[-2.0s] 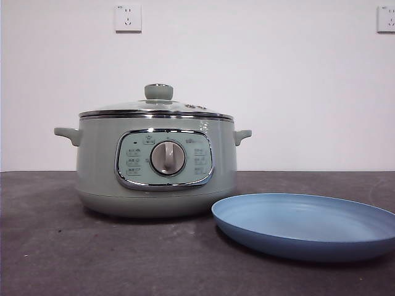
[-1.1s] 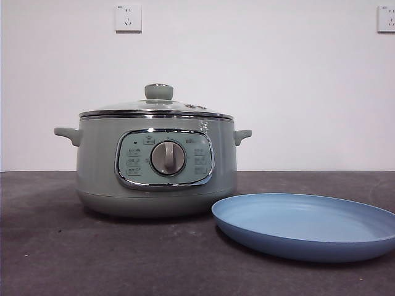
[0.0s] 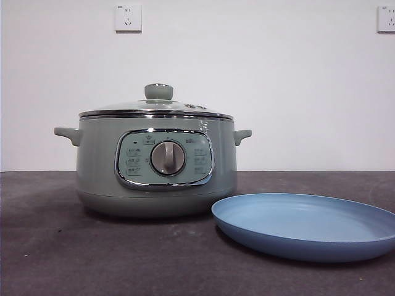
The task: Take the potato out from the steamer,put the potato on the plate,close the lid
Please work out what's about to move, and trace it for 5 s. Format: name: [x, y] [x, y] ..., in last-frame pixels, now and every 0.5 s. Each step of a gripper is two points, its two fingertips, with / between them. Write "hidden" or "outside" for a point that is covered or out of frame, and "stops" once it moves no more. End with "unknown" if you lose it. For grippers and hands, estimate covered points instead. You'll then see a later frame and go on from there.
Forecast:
glass steamer lid with knob: [157, 106] [157, 106] [157, 106] [157, 106] [157, 106] [157, 106] [157, 106] [154, 95] [125, 50] [88, 9] hidden
left gripper: outside outside [102, 22]/[128, 0] [140, 73]/[172, 57] [149, 92]/[181, 83] [151, 100]/[185, 94] [154, 99]/[175, 97] [151, 86]/[173, 83] [147, 66]/[170, 62] outside outside
right gripper: outside outside outside outside outside outside outside outside outside [258, 0]/[283, 29] [176, 38]/[213, 74]

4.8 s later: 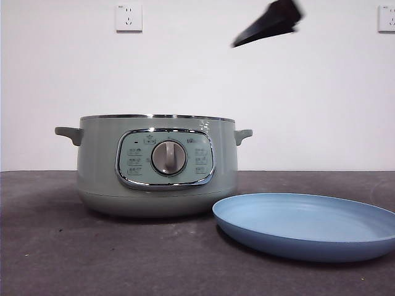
glass steamer lid with knob: hidden hidden hidden hidden hidden hidden hidden [117, 41] [145, 91] [153, 101] [157, 105]
orange-brown potato: hidden hidden hidden [204, 24] [269, 22] [304, 127] [305, 194] [306, 208] stops
left gripper: outside outside outside outside outside outside outside [127, 37]/[150, 33] [142, 77]/[166, 74] [151, 91]/[173, 88] [155, 97]/[176, 95]
right gripper: [201, 0]/[233, 46] [145, 84]/[189, 108] [133, 136]/[173, 146] [166, 62]/[204, 70] [241, 14]/[287, 17] [274, 120]/[322, 115] [273, 186]/[322, 180] [271, 167]/[330, 170] [301, 31]/[363, 61] [327, 2]/[376, 35] [336, 0]/[379, 32]

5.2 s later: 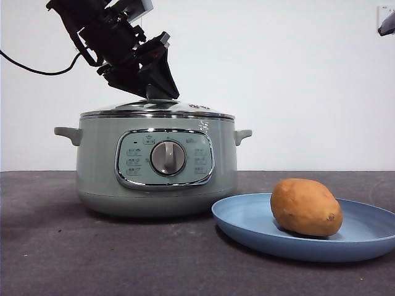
left gripper: [156, 99]/[177, 97] [138, 63]/[172, 49] outside outside outside outside outside outside outside outside outside
right gripper: [336, 0]/[379, 32] [322, 1]/[382, 39] [334, 5]/[368, 47] [343, 18]/[362, 40] [351, 27]/[357, 32] stops

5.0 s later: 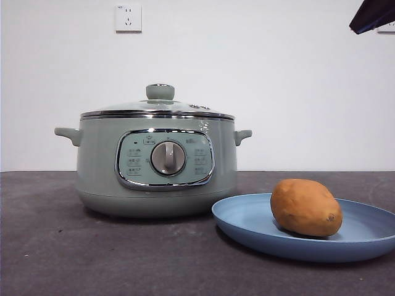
right gripper: [351, 27]/[357, 32] [351, 27]/[357, 32] [371, 6]/[376, 8] outside outside outside outside outside outside outside outside

